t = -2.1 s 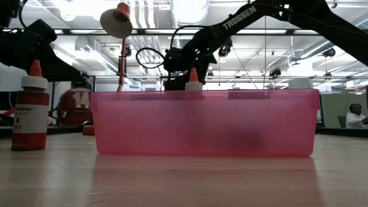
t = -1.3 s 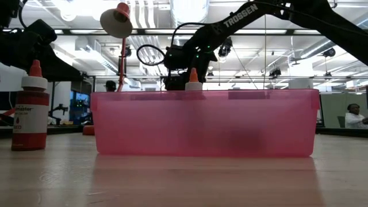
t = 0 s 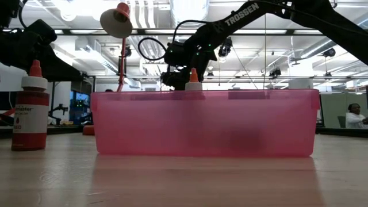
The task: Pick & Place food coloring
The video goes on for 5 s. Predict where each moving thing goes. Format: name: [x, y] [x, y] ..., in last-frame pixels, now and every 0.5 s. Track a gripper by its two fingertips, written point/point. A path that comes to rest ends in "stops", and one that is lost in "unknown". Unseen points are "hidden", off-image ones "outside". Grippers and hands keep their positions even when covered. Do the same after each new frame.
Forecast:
robot's right gripper: [173, 117]/[178, 119] [172, 121]/[177, 122] [170, 121]/[175, 121] [173, 122]/[176, 122] [174, 122]/[175, 122] [174, 122]/[174, 122] [174, 122]/[174, 122] [177, 122]/[177, 122] [184, 90]/[184, 90] [198, 59]/[198, 59] [241, 17]/[241, 17]

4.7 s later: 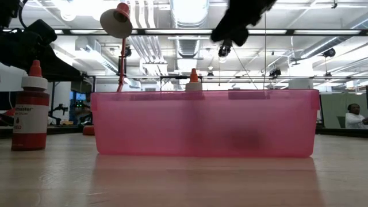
robot's left gripper: [80, 83]/[80, 81] [80, 83]/[80, 81] [80, 84]/[80, 81] [80, 84]/[80, 81] [80, 84]/[80, 81] [80, 84]/[80, 81] [80, 84]/[80, 81] [80, 84]/[80, 81] [80, 83]/[80, 80] [85, 72]/[87, 61] [90, 68]/[92, 53]
robot's right gripper: [212, 42]/[212, 42] [255, 23]/[255, 23] [264, 68]/[264, 68] [270, 73]/[270, 73] [273, 65]/[273, 65] [280, 61]/[280, 61] [281, 66]/[281, 66] stops

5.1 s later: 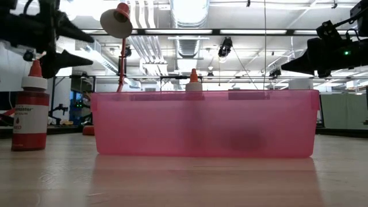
robot's left gripper: [92, 66]/[96, 49] [116, 24]/[127, 10] [157, 24]/[170, 18] [179, 59]/[185, 60] [174, 99]/[177, 100] [173, 119]/[175, 121] [171, 129]/[175, 131] [171, 132]/[174, 133] [169, 136]/[172, 137] [172, 136]/[175, 136] [173, 136]/[175, 136]

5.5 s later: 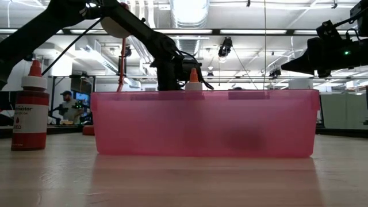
robot's left gripper: [174, 136]/[174, 136] [176, 113]/[176, 113] [179, 65]/[180, 65] [179, 37]/[180, 35] [196, 12]/[197, 10] [207, 32]/[208, 31] [222, 60]/[223, 59] [234, 79]/[235, 79] [249, 85]/[247, 86] [251, 114]/[249, 116] [250, 126]/[247, 129]

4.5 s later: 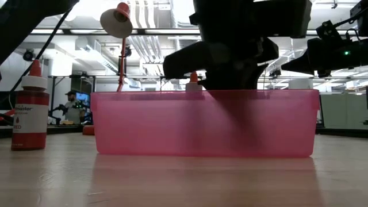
robot's left gripper: [251, 114]/[249, 116] [250, 126]/[247, 129] [249, 129]/[244, 133] [250, 128]/[244, 133] [245, 89]/[240, 93] [229, 49]/[230, 48] [196, 60]/[206, 58] [171, 81]/[182, 81] [161, 104]/[172, 106] [158, 118]/[169, 120] [155, 129]/[167, 130]

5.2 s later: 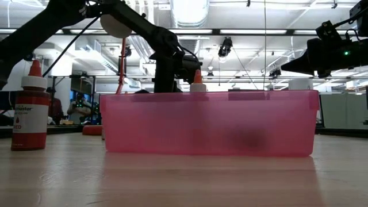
small food coloring vial: hidden hidden hidden hidden [165, 60] [170, 39] [190, 32] [212, 46] hidden hidden hidden
robot's left gripper: [156, 130]/[168, 132] [159, 130]/[165, 131] [160, 131]/[162, 132] [168, 105]/[170, 105] [164, 62]/[165, 61] [170, 41]/[171, 39] [183, 27]/[183, 25] [222, 39]/[224, 36] [221, 72]/[221, 71] [221, 109]/[222, 109] [216, 126]/[216, 127]

